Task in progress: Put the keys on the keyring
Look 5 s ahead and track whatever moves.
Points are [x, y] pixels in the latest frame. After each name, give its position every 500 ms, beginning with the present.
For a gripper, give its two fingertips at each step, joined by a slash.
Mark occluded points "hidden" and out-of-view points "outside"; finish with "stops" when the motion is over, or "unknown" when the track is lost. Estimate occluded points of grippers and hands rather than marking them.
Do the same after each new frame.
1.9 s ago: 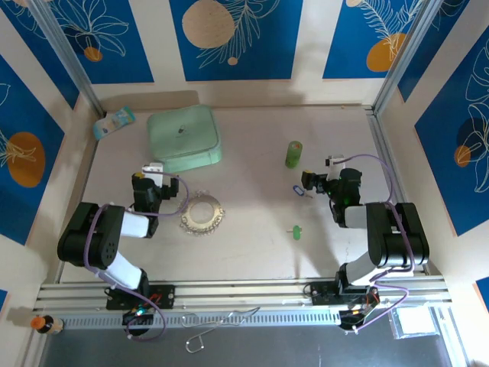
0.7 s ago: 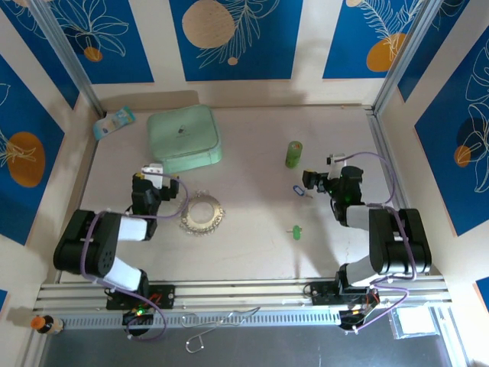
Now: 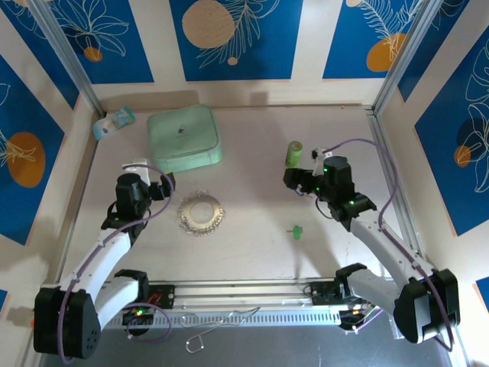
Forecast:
large metal keyring with small loops: [202, 213] [202, 213] [202, 213] [202, 213] [202, 213] [202, 213] [202, 213] [203, 213] [207, 212] [226, 206] [239, 196]
robot's left gripper: [141, 177]/[167, 174] [158, 204]/[180, 198] [160, 210]/[181, 202] [154, 210]/[176, 201] [154, 210]/[175, 201] [153, 210]/[174, 201] [153, 210]/[174, 201] [153, 210]/[174, 201] [152, 205]/[174, 199] [166, 174]/[184, 178] [191, 163]/[203, 173]
robot's right gripper: [289, 172]/[310, 173] [240, 203]/[254, 201] [220, 203]/[228, 199] [218, 209]/[224, 204] [220, 209]/[224, 204] [222, 211]/[225, 208] [220, 207]/[224, 204] [223, 206]/[223, 206] [222, 202]/[222, 202] [222, 189]/[222, 189] [240, 181]/[240, 181]

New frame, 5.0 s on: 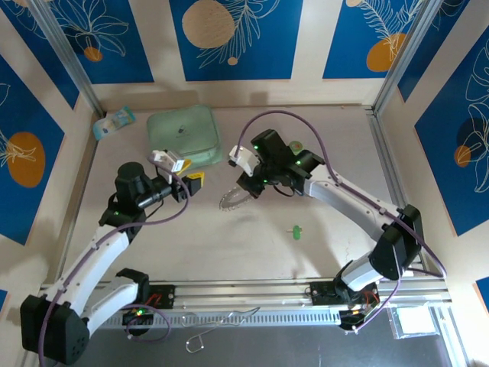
large metal keyring with small loops: [239, 196] [261, 203] [254, 205] [245, 212] [238, 216] [247, 218] [244, 216] [237, 219] stops
robot's left gripper: [191, 163]/[203, 174] [221, 176]/[225, 188] [222, 186]/[225, 196] [218, 197]/[221, 207] [221, 203]/[223, 212] [225, 204]/[227, 212] [226, 206]/[227, 213] [230, 209]/[231, 215] [232, 212]/[232, 213] [233, 210]/[233, 211] [237, 205]/[237, 206]
robot's right gripper: [240, 181]/[241, 181] [254, 185]/[254, 185] [248, 190]/[248, 189] [243, 194]/[243, 194] [238, 200]/[238, 199] [241, 203]/[242, 203] [242, 200]/[243, 200] [234, 204]/[234, 203] [229, 209]/[229, 208] [243, 201]/[244, 192] [255, 207]/[256, 198]

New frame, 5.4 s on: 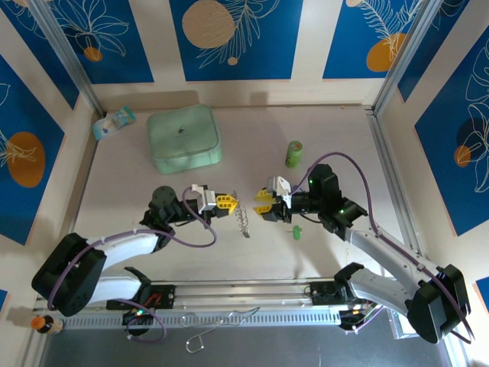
robot's right gripper: [254, 209]/[255, 199] [254, 208]/[254, 198] [244, 208]/[244, 198] [238, 200]/[238, 199] [239, 193]/[239, 193] [238, 205]/[238, 204] [242, 207]/[242, 194] [240, 206]/[239, 198] [237, 204]/[237, 203] [238, 203]/[238, 202] [237, 208]/[236, 202]

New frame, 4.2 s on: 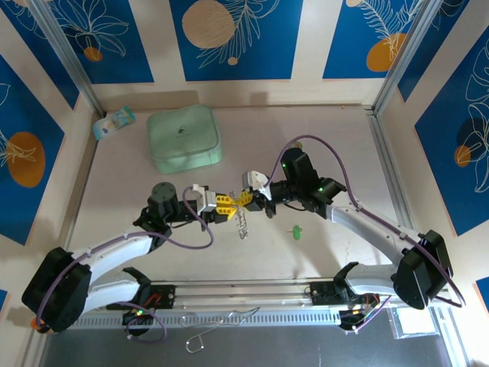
robot's left gripper: [236, 204]/[236, 210] [234, 207]/[235, 210] [235, 208]/[235, 209] [235, 206]/[235, 206] [235, 206]/[235, 207] [235, 207]/[235, 208] [235, 207]/[235, 208] [235, 207]/[236, 209] [236, 208]/[236, 208] [234, 203]/[234, 204] [231, 188]/[231, 188]
robot's right gripper: [238, 203]/[238, 202] [236, 206]/[236, 206] [246, 204]/[246, 195] [239, 206]/[239, 201] [237, 206]/[237, 205] [238, 207]/[238, 202] [238, 205]/[238, 205] [238, 207]/[238, 207] [240, 208]/[240, 201] [260, 193]/[265, 187] [281, 203]/[288, 203]

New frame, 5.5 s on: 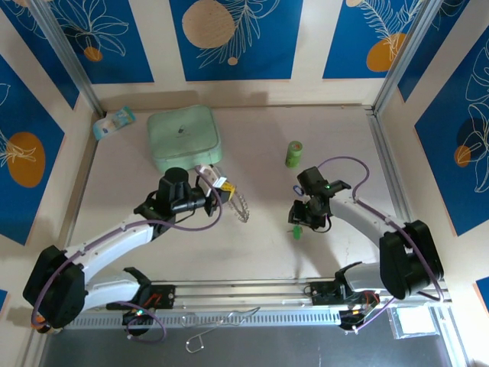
key with green tag: [296, 232] [296, 232] [295, 231] [295, 231] [297, 229] [298, 229] [298, 229] [298, 229] [299, 229] [297, 226] [285, 216]
robot's right gripper: [294, 222]/[304, 224] [296, 230]/[306, 232] [293, 227]/[297, 227] [296, 226]/[304, 227] [301, 224]/[306, 224] [304, 224]/[307, 224] [305, 224]/[307, 224] [304, 224]/[307, 224] [305, 224]/[307, 224] [306, 226]/[307, 226] [291, 206]/[292, 206]

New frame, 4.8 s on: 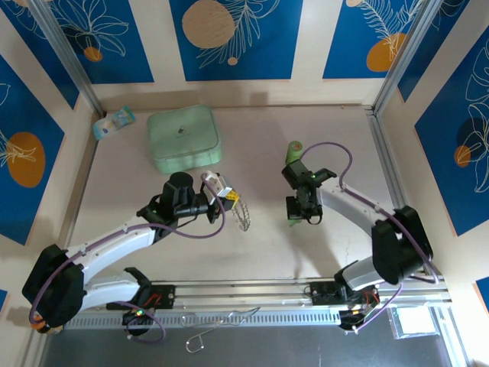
large metal keyring with small loops: [240, 211] [239, 210] [238, 209] [238, 213] [240, 214] [236, 212] [231, 209] [226, 207] [222, 204] stops
key with green tag: [295, 221] [271, 209] [272, 209] [253, 209] [244, 213] [261, 203] [268, 211] [271, 225] [274, 236] stops
robot's left gripper: [238, 197]/[238, 198] [237, 196]/[237, 196] [235, 196]/[235, 196] [236, 198]/[236, 199] [237, 203]/[237, 203] [234, 200]/[234, 200] [218, 190]/[219, 191] stops
robot's right gripper: [300, 216]/[300, 216] [276, 204]/[277, 204] [278, 204]/[278, 203] [255, 205]/[255, 205] [245, 208]/[246, 207] [261, 195]/[262, 195] [280, 227]/[280, 227] [280, 231]/[281, 231] stops

